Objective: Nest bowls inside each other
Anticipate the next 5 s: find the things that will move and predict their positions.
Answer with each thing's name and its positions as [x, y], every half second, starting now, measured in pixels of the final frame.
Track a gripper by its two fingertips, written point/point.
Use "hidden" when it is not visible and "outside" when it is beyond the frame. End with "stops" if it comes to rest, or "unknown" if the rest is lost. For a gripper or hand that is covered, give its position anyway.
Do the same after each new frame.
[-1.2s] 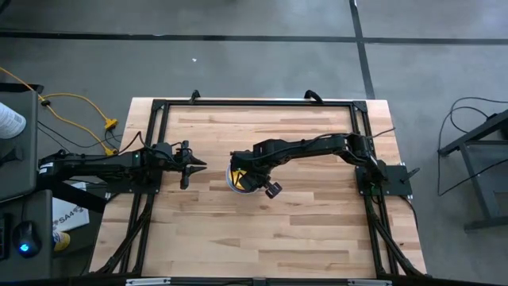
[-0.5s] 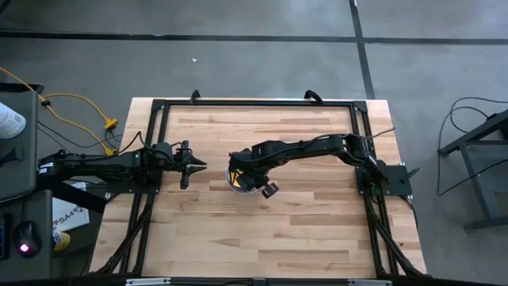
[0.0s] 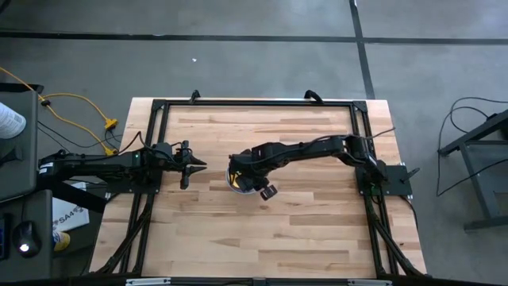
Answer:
robot's right gripper: [252, 185]/[249, 180] [252, 190]/[249, 185] [254, 181]/[252, 176] [255, 173]/[254, 168] [256, 162]/[256, 156] [274, 163]/[274, 158] [280, 164]/[280, 158] [292, 163]/[292, 157] [301, 163]/[301, 157] [306, 162]/[306, 157] [308, 161]/[308, 156]

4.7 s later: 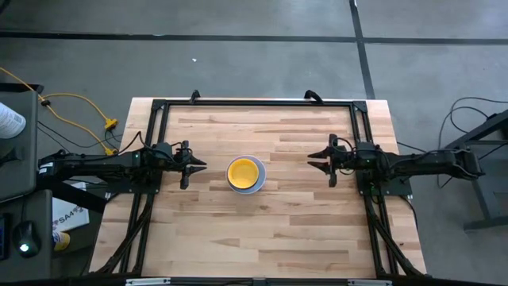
robot's right gripper: [307, 161]/[307, 156] [308, 161]/[308, 156] [309, 162]/[309, 157] [309, 164]/[309, 159] [311, 170]/[311, 165] stops

